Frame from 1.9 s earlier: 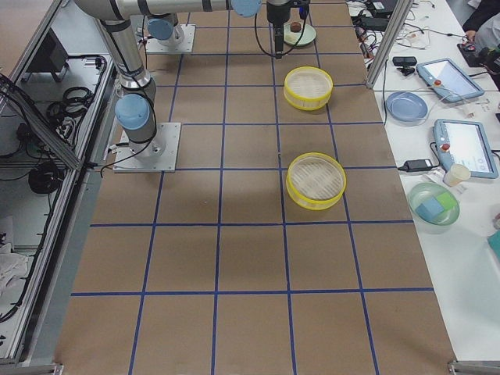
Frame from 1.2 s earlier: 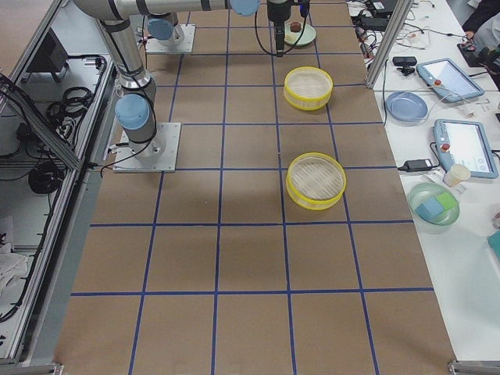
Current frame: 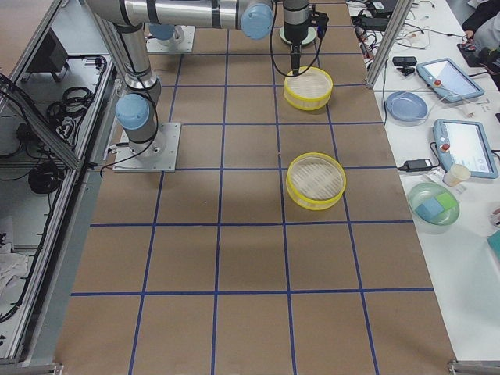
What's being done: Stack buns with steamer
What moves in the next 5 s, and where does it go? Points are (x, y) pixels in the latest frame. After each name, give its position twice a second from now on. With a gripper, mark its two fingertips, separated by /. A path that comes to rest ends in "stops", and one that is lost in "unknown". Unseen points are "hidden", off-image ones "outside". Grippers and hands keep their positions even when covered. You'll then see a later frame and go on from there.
yellow steamer basket: (316, 181) (316, 181) (316, 181) (316, 181) (316, 181) (315, 181) (311, 183) (310, 171) (309, 158) (309, 145) (307, 124)
white bun: hidden hidden (291, 37) (291, 37) (291, 37) (291, 37) (294, 32) (298, 41) (301, 50) (305, 60) hidden
robot's left gripper: outside outside/(279, 3) (288, 11)/(285, 19) (292, 25)/(286, 33) (293, 31)/(288, 37) (295, 35)/(291, 40) (296, 33)/(295, 34) (306, 26)/(306, 26) (309, 38)/(310, 39) (308, 56)/(309, 56) (307, 68)/(308, 68)
robot's right gripper: (297, 57)/(295, 73) (316, 102)/(318, 119) (328, 156)/(335, 175) (321, 187)/(328, 206) (317, 196)/(322, 212) (316, 201)/(319, 210) (316, 205)/(317, 207) (315, 201)/(315, 203) (313, 191)/(314, 193) (311, 168)/(311, 170) (306, 141)/(306, 142)

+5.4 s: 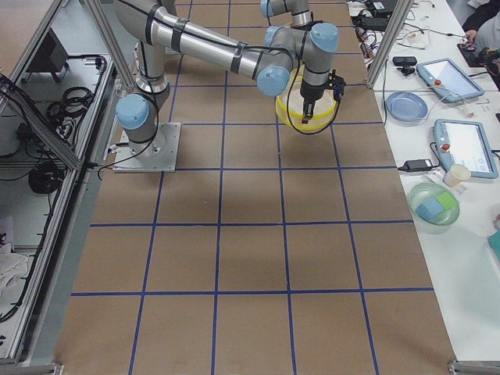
yellow steamer basket: (305, 106) (308, 99) (306, 88) (305, 78) (305, 73) (307, 74) stops
robot's left gripper: (308, 67)/(313, 68) (307, 64)/(316, 64) (310, 42)/(315, 46) (303, 13)/(305, 19) (298, 15)/(296, 24) (300, 23)/(295, 32) (298, 27)/(295, 33) (297, 28)/(296, 30) (299, 23)/(299, 24) (301, 14)/(301, 15) (291, 5)/(291, 6)
robot's right gripper: (305, 121)/(305, 123) (306, 114)/(306, 115) (304, 105)/(304, 107) (300, 92)/(300, 94) (301, 90)/(301, 91) stops

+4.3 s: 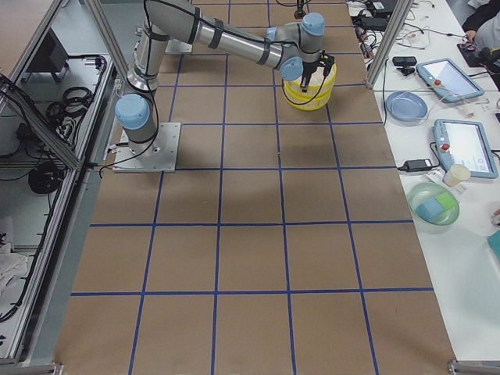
brown bun: (299, 14) (293, 8) (287, 2) hidden hidden hidden hidden (302, 16) (308, 32) (312, 47) (314, 60)
robot's left gripper: (301, 18)/(301, 19) (296, 9)/(296, 10) (287, 3)/(288, 4) (284, 4)/(285, 5) (284, 2)/(284, 3) (283, 2)/(283, 3) (290, 6)/(291, 7) (305, 16)/(306, 17) (311, 32)/(313, 32) (312, 50)/(313, 50) (311, 53)/(319, 51)
robot's right gripper: (305, 90)/(305, 92) (305, 91)/(304, 92) (304, 91)/(304, 93) (305, 91)/(304, 93) (307, 86)/(304, 95) (307, 72)/(303, 84) (279, 48)/(277, 59) (266, 37)/(264, 51) (270, 38)/(272, 52) stops

